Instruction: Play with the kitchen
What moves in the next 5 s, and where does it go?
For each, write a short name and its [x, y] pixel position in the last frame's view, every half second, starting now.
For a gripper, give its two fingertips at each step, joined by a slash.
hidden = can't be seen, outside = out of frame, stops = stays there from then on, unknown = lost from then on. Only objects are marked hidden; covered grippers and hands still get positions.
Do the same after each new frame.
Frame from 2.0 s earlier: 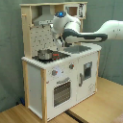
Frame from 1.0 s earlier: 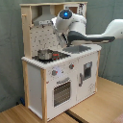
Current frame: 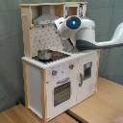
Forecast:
gripper: [57, 33]/[63, 44] [58, 40]/[65, 50] [59, 49]/[67, 58] [60, 57]/[68, 65] [61, 62]/[69, 68] [61, 67]/[70, 71] [61, 71]/[70, 73] [63, 73]/[71, 74] [65, 73]/[73, 72] [67, 71]/[74, 71] [68, 70]/[76, 70]

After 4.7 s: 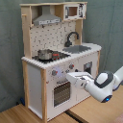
gripper: [67, 71]/[75, 70] [69, 71]/[76, 70] [71, 72]/[78, 72] [69, 70]/[75, 71] [65, 69]/[71, 71] [63, 70]/[68, 72] [62, 69]/[66, 72] [61, 70]/[64, 73] [59, 70]/[62, 74] [57, 71]/[59, 75] [54, 71]/[57, 76]

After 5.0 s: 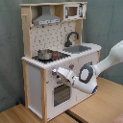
gripper: [54, 71]/[57, 76] [54, 72]/[56, 74] [56, 73]/[56, 73] [55, 72]/[57, 75] [55, 70]/[58, 76] [54, 70]/[58, 76] [53, 70]/[58, 75] [55, 72]/[55, 72] stops

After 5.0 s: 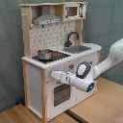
gripper: [55, 71]/[55, 71] [54, 71]/[54, 71] [54, 72]/[54, 72] [54, 72]/[54, 72] [51, 74]/[58, 69] [51, 76]/[57, 73] [52, 73]/[59, 71] [55, 74]/[62, 72] [57, 73]/[64, 72] [59, 73]/[66, 74] [61, 73]/[67, 75]

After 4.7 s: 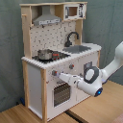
gripper: [60, 73]/[66, 74] [61, 73]/[67, 75] [62, 71]/[67, 74] [65, 70]/[69, 74] [68, 70]/[71, 76] [70, 71]/[72, 78] [71, 71]/[72, 79] [72, 72]/[72, 80] [73, 72]/[72, 81] [73, 73]/[72, 83] [73, 74]/[72, 84]

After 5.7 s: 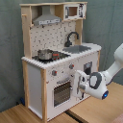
white oven door with window: [62, 94] [62, 94] [62, 94] [63, 94] [63, 95] [65, 97] [66, 97] [66, 98] [67, 99] stops
gripper: [71, 76]/[69, 86] [68, 75]/[68, 85] [68, 80]/[68, 80] [68, 79]/[68, 79] [69, 80]/[69, 80] [71, 81]/[71, 81] [72, 82]/[72, 82] [73, 83]/[73, 83] [74, 85]/[74, 85] [75, 83]/[75, 89] [76, 81]/[75, 91]

